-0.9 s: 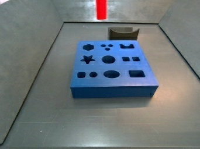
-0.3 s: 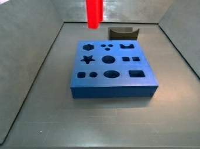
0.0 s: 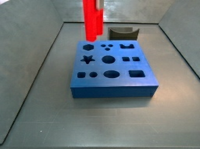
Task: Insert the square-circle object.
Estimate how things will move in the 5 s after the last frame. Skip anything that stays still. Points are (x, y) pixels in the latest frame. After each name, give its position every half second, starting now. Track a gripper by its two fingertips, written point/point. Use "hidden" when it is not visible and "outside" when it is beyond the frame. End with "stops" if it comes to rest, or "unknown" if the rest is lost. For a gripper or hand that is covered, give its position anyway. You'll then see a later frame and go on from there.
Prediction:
red two-pronged peg: (93, 18) (92, 35) (92, 48) (88, 55) (83, 58) (80, 58) (87, 59) (92, 58) (83, 60) (84, 59) (88, 68)
white robot gripper: (100, 9)/(90, 6) (97, 32)/(90, 28) (94, 48)/(91, 44) (88, 56)/(88, 51) (81, 58)/(82, 54) (78, 59)/(80, 55) (86, 60)/(87, 55) (91, 59)/(92, 54) (81, 61)/(82, 56) (82, 60)/(83, 55) (88, 69)/(88, 64)

